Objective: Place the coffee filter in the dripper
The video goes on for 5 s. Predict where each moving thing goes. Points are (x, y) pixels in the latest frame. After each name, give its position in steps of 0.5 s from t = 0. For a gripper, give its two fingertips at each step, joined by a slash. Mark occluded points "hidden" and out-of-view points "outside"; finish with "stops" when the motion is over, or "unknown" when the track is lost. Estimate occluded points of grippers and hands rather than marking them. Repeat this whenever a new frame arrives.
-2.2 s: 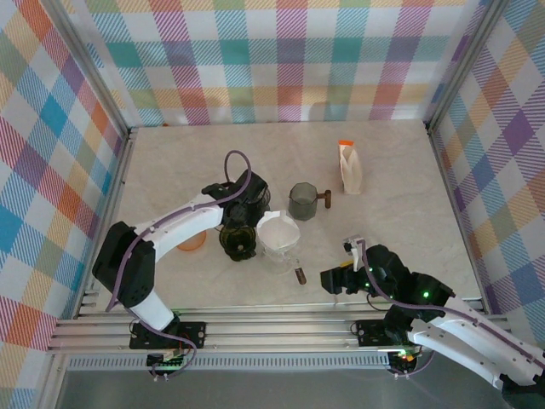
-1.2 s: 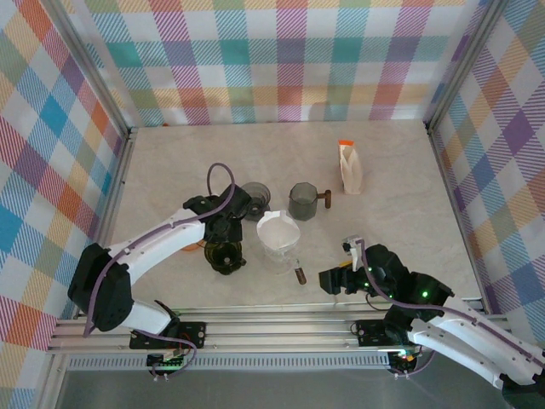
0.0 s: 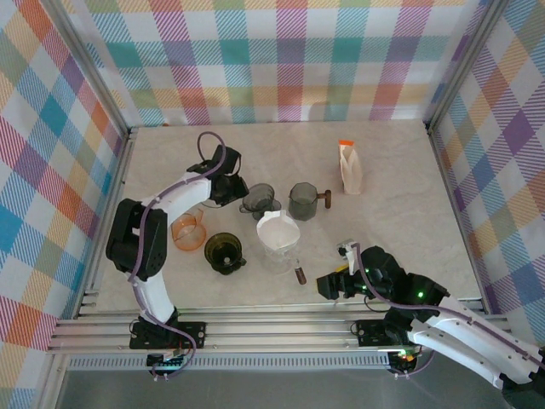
gray transparent dripper: (260, 200) (275, 210) (279, 215) (279, 215) (279, 215) (279, 214) (275, 211) stops
clear carafe with white filter top: (279, 242) (279, 242) (279, 242) (279, 242) (279, 242) (280, 241) (282, 230) (278, 227) (276, 229) (266, 229) (252, 214)
robot's left gripper: (232, 198)/(243, 193) (249, 202)/(257, 198) (249, 205)/(259, 200) (213, 205)/(229, 193) (193, 233)/(215, 215) (187, 245)/(209, 226) (186, 253)/(208, 234) (187, 255)/(209, 236) stops
robot's right gripper: (316, 281)/(334, 272) (317, 280)/(336, 271) (313, 284)/(330, 275) (303, 285)/(314, 274) (297, 278)/(305, 271) (293, 273)/(298, 268) (287, 267)/(292, 263) (282, 265)/(285, 261) (282, 269)/(284, 265) (276, 268)/(278, 265) (265, 257)/(268, 253)

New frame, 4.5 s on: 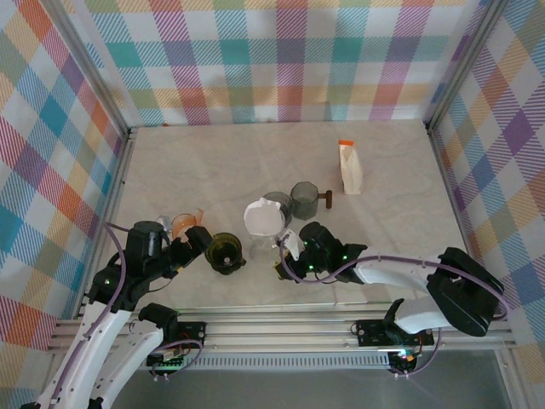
clear carafe with white filter top: (265, 229) (251, 213) (237, 197) (225, 184) stops
orange glass pitcher: (189, 232) (189, 232) (189, 232) (189, 232) (189, 232) (189, 232) (189, 232) (189, 232) (189, 232) (192, 237) (197, 244)
robot's left gripper: (188, 256)/(209, 237) (188, 258)/(209, 239) (188, 260)/(209, 241) (187, 262)/(208, 243) (187, 262)/(208, 243) (186, 262)/(207, 243) (183, 258)/(203, 244) (171, 233)/(187, 223) (175, 220)/(191, 210) (164, 217)/(181, 207) (176, 224)/(191, 213)
robot's right gripper: (275, 268)/(277, 265) (265, 256)/(267, 252) (250, 234)/(252, 232) (235, 217)/(238, 215) (233, 221)/(241, 213) (237, 225)/(247, 214) (251, 252)/(262, 239) (265, 255)/(278, 242) (274, 256)/(287, 242) (278, 255)/(291, 241) (284, 254)/(298, 240)

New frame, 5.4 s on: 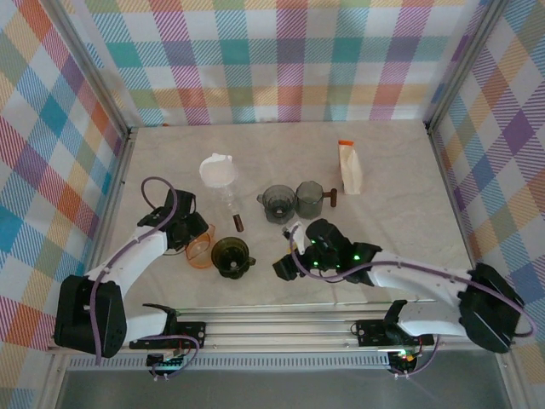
dark green dripper: (232, 257) (236, 259) (237, 258) (239, 256) (249, 252) (289, 236) (320, 226) (301, 237) (267, 255) (255, 256) (257, 257)
orange glass pitcher: (200, 249) (204, 251) (204, 251) (206, 252) (212, 255) (237, 265) (259, 270) stops
robot's left gripper: (184, 238)/(200, 227) (190, 240)/(205, 229) (190, 240)/(206, 229) (192, 240)/(207, 229) (195, 241)/(211, 231) (219, 247)/(235, 239) (265, 242)/(282, 236) (238, 215)/(263, 204) (197, 228)/(226, 216) (190, 235)/(219, 224) (190, 237)/(219, 226)
robot's right gripper: (273, 265)/(287, 252) (253, 263)/(264, 247) (252, 270)/(260, 255) (251, 270)/(256, 260) (263, 266)/(264, 263) (300, 250)/(303, 248) (329, 244)/(332, 242) (316, 253)/(319, 251) (278, 274)/(280, 270) (267, 271)/(269, 268) (272, 270)/(274, 268)

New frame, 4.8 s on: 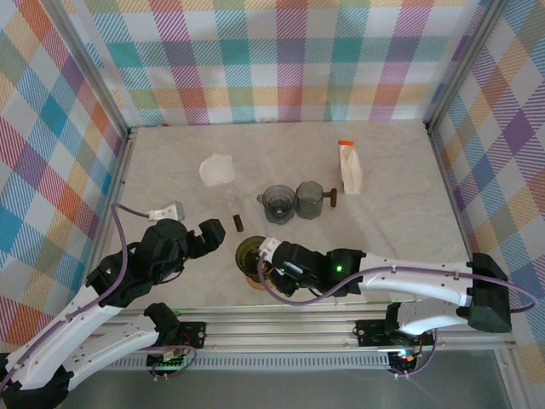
white paper coffee filter: (349, 169) (349, 169) (349, 169) (349, 169) (349, 169) (349, 169) (349, 169) (349, 169) (348, 169) (334, 184) (303, 221)
robot's left gripper: (190, 236)/(219, 225) (191, 238)/(220, 227) (192, 239)/(221, 228) (195, 244)/(224, 234) (201, 249)/(229, 240) (203, 249)/(232, 241) (206, 244)/(236, 238) (206, 244)/(236, 237) (206, 244)/(236, 237) (205, 244)/(235, 236) (196, 244)/(224, 237)
robot's right gripper: (271, 272)/(273, 269) (271, 269)/(273, 267) (264, 277)/(279, 259) (281, 253)/(302, 236) (344, 196)/(357, 197) (345, 165)/(350, 165) (344, 158)/(348, 158) (343, 160)/(348, 159) (345, 160)/(345, 160) (353, 151)/(353, 151) (323, 188)/(323, 188)

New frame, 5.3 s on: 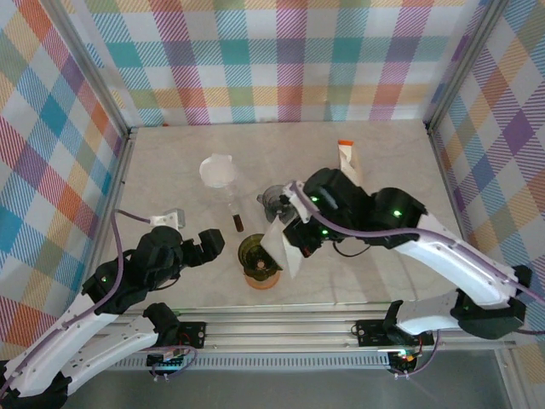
white paper coffee filter: (282, 245) (273, 253) (267, 252) (267, 251) (268, 250) (268, 249) (254, 254) (252, 256) (251, 254) (257, 252) (261, 252)
robot's left gripper: (191, 243)/(220, 234) (193, 243)/(222, 237) (217, 246)/(243, 243) (233, 246)/(253, 244) (239, 246)/(260, 244) (241, 246)/(259, 244) (238, 247)/(256, 245) (225, 244)/(245, 241) (212, 245)/(234, 240) (216, 247)/(239, 243) (224, 251)/(246, 247)
robot's right gripper: (287, 232)/(287, 231) (271, 235)/(271, 235) (268, 233)/(269, 233) (267, 229)/(268, 229) (268, 229)/(268, 229) (264, 228)/(268, 226) (262, 226)/(281, 215) (254, 247)/(269, 234) (255, 251)/(264, 242) (265, 235)/(265, 235) (268, 239)/(268, 239)

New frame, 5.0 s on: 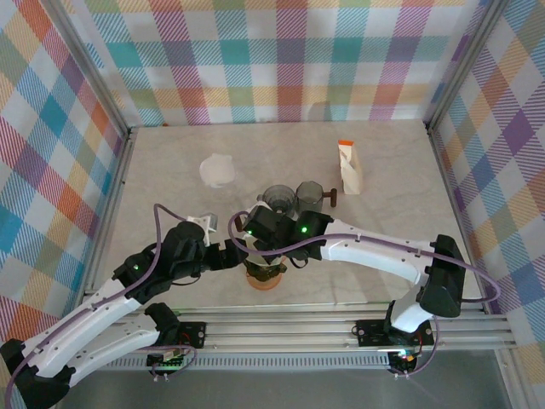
robot's left gripper: (223, 251)/(246, 247) (230, 254)/(246, 252) (231, 257)/(247, 255) stops
robot's right gripper: (268, 239)/(268, 238) (265, 241)/(271, 236) (271, 239)/(279, 234) (276, 242)/(277, 242) (276, 244)/(278, 242) (264, 246)/(283, 234) (259, 250)/(278, 237) (261, 252)/(281, 239) (265, 256)/(283, 243) (265, 256)/(284, 242) (266, 247)/(286, 233)

